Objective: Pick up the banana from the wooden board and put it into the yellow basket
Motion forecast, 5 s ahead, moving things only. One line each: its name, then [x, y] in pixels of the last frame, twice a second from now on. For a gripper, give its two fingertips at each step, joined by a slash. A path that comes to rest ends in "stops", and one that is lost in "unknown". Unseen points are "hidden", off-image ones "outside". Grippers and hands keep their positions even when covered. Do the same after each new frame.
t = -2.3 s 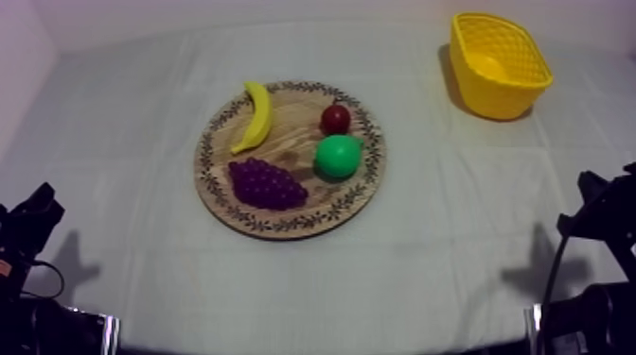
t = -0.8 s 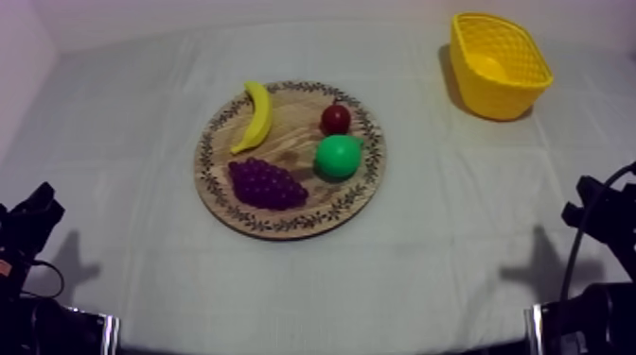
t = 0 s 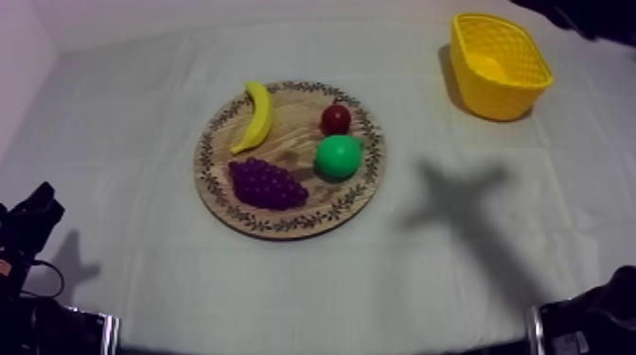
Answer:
yellow banana: [258, 118] [258, 118] [258, 118] [258, 118] [258, 118] [258, 118] [258, 118] [258, 118] [258, 118] [247, 121] [336, 85]
robot's right gripper: outside outside [305, 28]/[306, 27] [273, 73]/[274, 73] [263, 89]/[294, 84] [259, 96]/[306, 87] [254, 102]/[297, 94] [242, 108]/[281, 102] [245, 108]/[276, 103] [243, 111]/[264, 105] [260, 52]/[282, 48]

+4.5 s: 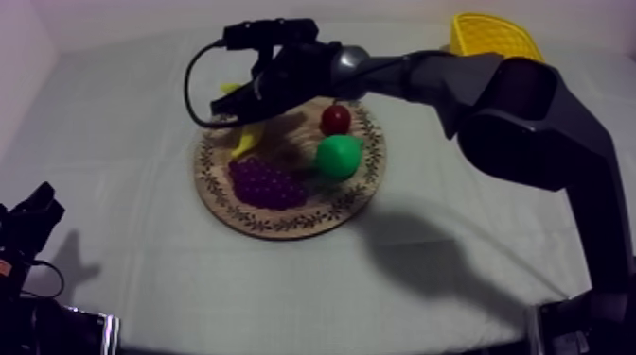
yellow banana: [247, 121] [336, 85] [425, 49] [508, 25] [524, 40] [521, 49] [504, 64] [494, 71] stops
robot's right gripper: [243, 111]/[264, 105] [260, 52]/[282, 48] outside [497, 21]/[515, 21] [519, 37]/[536, 37] [508, 45]/[525, 44] [501, 45]/[522, 46] [515, 42]/[521, 42] [548, 76]/[549, 76] [561, 173]/[562, 172] [579, 185]/[579, 185]

